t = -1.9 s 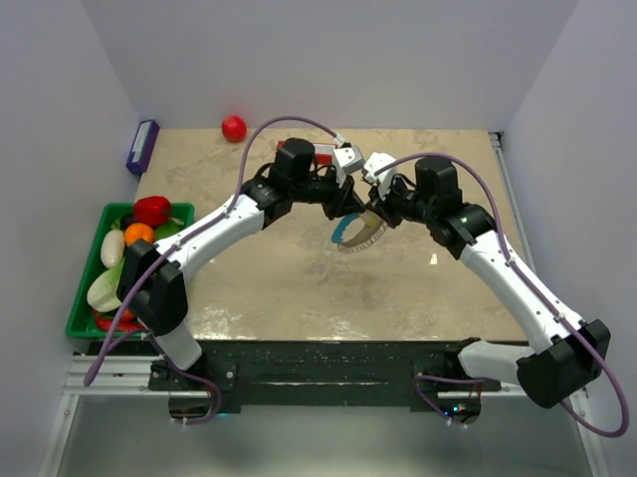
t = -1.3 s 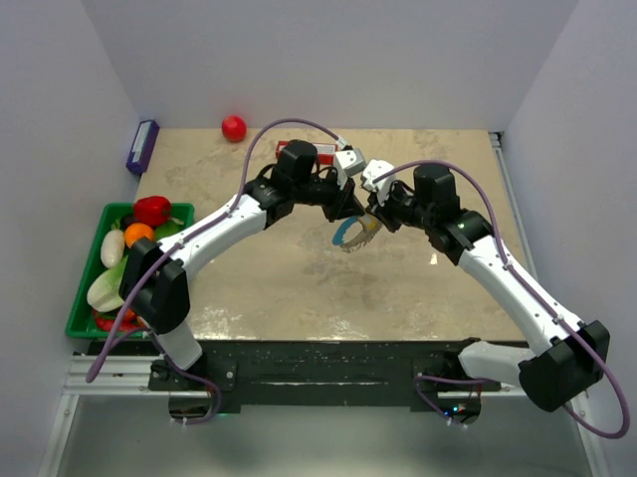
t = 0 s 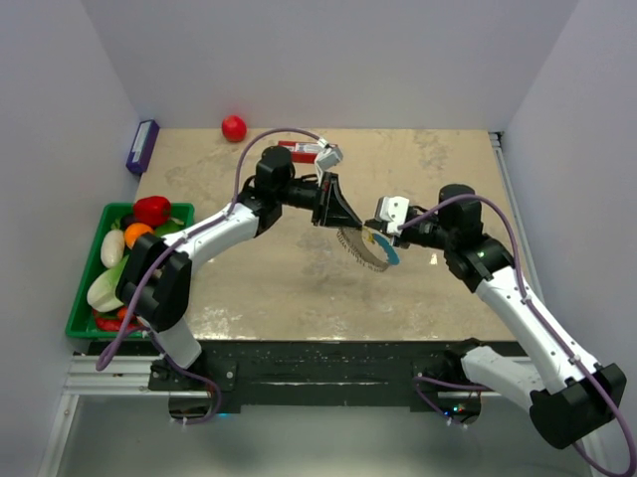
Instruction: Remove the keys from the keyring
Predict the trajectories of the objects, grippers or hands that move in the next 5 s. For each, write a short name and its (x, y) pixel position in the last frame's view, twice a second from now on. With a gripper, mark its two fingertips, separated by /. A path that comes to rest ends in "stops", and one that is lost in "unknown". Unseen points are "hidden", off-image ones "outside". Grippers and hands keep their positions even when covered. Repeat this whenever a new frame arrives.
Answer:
large metal keyring with blue handle: (367, 247) (361, 247) (365, 240) (369, 232) (369, 247) (358, 248) (360, 247) (362, 247) (365, 246) (358, 243) (358, 241)
key with yellow tag: (368, 236) (365, 228) (370, 224) (374, 220) (369, 232) (363, 231) hidden hidden hidden hidden hidden
robot's left gripper: (362, 225)/(362, 226) (362, 217)/(362, 217) (364, 211)/(364, 211) (366, 210)/(366, 210) (364, 219)/(364, 219) stops
robot's right gripper: (365, 222)/(365, 222) (367, 212)/(367, 212) (370, 206)/(370, 206) (378, 196)/(378, 196) (380, 185)/(383, 180) (372, 215)/(374, 203) (369, 218)/(371, 209) (366, 219)/(368, 209) (364, 221)/(365, 212) (364, 219)/(364, 214) (363, 214)/(363, 214)

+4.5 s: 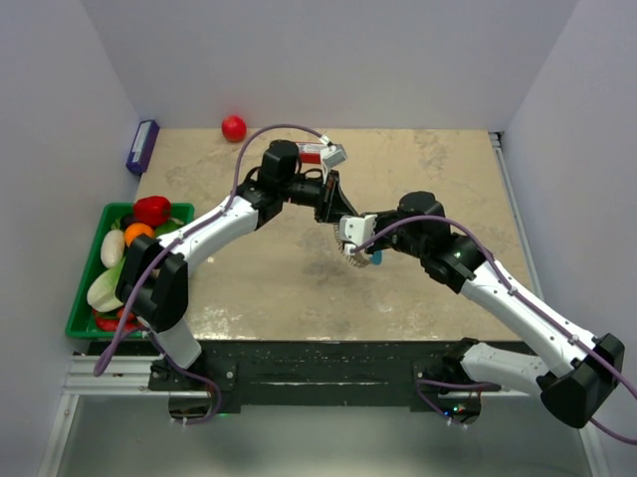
large metal keyring with blue handle: (358, 243) (358, 241) (359, 238) (352, 240) (356, 261) (356, 251) (354, 248) (357, 251) (355, 246) (352, 245) (361, 237)
robot's right gripper: (364, 219)/(364, 214) (363, 214)/(363, 214) (363, 215)/(363, 215) (361, 214)/(361, 214) (373, 204)/(373, 204) (378, 209)/(382, 199) (360, 225)/(362, 215) (364, 229)/(366, 217) (361, 229)/(363, 218) (359, 224)/(359, 224) (367, 215)/(367, 215)

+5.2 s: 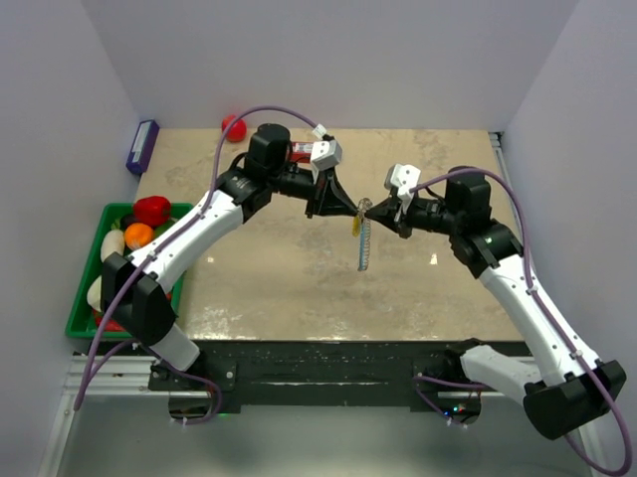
large metal keyring with blue handle: (364, 235) (367, 226) (368, 221) (360, 219) (360, 220) (365, 226) (366, 231) (362, 233) (361, 229) (359, 228) (366, 229)
key with yellow tag: (356, 225) (362, 221) (365, 213) (360, 206) (360, 209) (360, 214) (361, 216) stops
robot's left gripper: (357, 212)/(357, 212) (356, 211)/(356, 211) (355, 215)/(355, 215) (353, 214)/(353, 216) (340, 189)/(341, 205) (349, 198)/(348, 213) (357, 204)/(356, 217) (359, 201)/(358, 214) (353, 194)/(353, 209) (355, 200)/(352, 214) (357, 207)/(353, 219)
robot's right gripper: (367, 211)/(367, 211) (367, 208)/(367, 207) (369, 191)/(369, 190) (369, 192)/(369, 192) (371, 194)/(371, 193) (368, 200)/(368, 200) stops

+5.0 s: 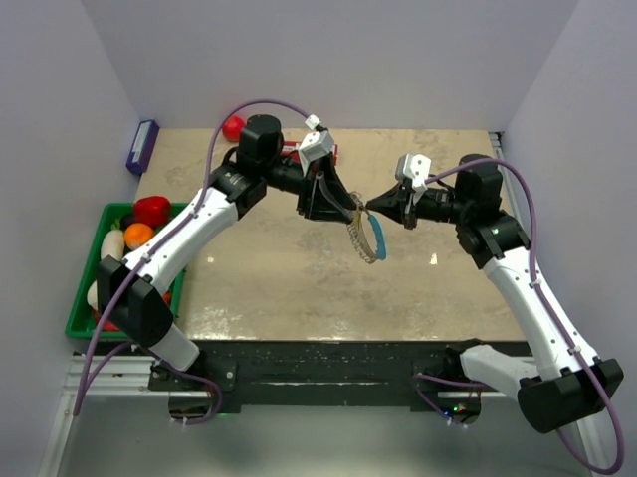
robot's right gripper: (367, 203)/(367, 203) (367, 203)/(367, 203) (367, 205)/(367, 204) (366, 205)/(366, 205) (365, 207)/(366, 207) (365, 207)/(365, 207) (366, 211)/(367, 208) (372, 209)/(375, 196) (358, 205)/(360, 191) (365, 208)/(366, 195) (362, 211)/(362, 202)

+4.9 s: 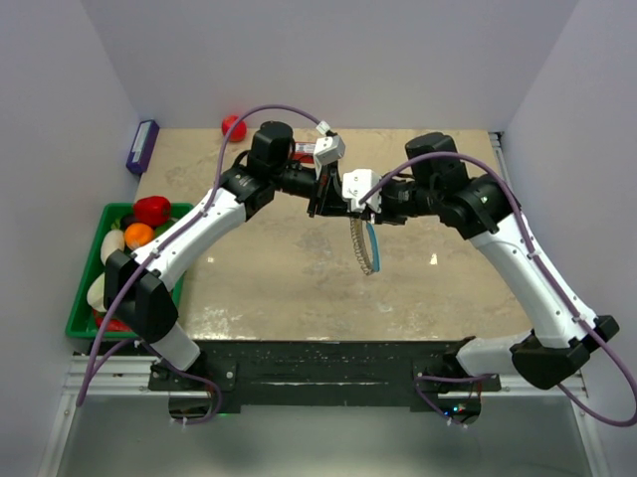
large metal keyring with blue handle: (364, 240) (361, 236) (361, 235) (363, 238) (362, 237) (360, 235) (360, 233) (360, 226) (364, 202) (365, 219) (370, 234)
key with yellow tag: (359, 226) (357, 226) (357, 226) (358, 226) (358, 225) (357, 223) (357, 220) (356, 217) (354, 215) (333, 204) (320, 219)
robot's left gripper: (360, 213)/(360, 213) (360, 213)/(360, 213) (360, 213)/(360, 213) (359, 213)/(359, 213) (359, 212)/(359, 212) (358, 211)/(358, 211) (358, 209)/(358, 209) (357, 204)/(357, 204) (355, 203)/(355, 203) (338, 195)/(338, 195) (321, 211)/(321, 211)
robot's right gripper: (362, 212)/(363, 202) (362, 208)/(362, 205) (363, 206)/(363, 205) (362, 207)/(363, 207) (363, 205)/(363, 205) (362, 204)/(363, 204) (363, 201)/(363, 200) (364, 195)/(364, 195) (368, 174)/(368, 174) (370, 194)/(370, 194) (380, 205)/(380, 205)

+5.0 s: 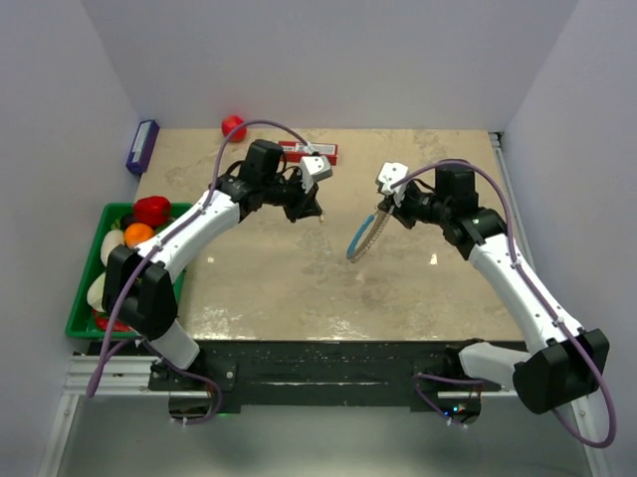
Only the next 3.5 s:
large metal keyring with blue handle: (369, 234) (390, 247) (391, 256) (381, 254) (374, 251) stops
key with yellow tag: (321, 218) (286, 236) (272, 241) (272, 241) (276, 243) stops
robot's left gripper: (321, 211)/(321, 211) (278, 234)/(278, 234) (270, 244)/(270, 244) (274, 230)/(275, 231) (270, 226)/(280, 235) (265, 213)/(285, 231) (242, 165)/(271, 189) (211, 162)/(249, 187)
robot's right gripper: (380, 205)/(380, 205) (406, 222)/(406, 221) (396, 223)/(396, 222) (383, 221)/(383, 221) (380, 225)/(381, 223) (378, 231)/(390, 207) (400, 186)/(429, 158) (445, 187)/(493, 171)

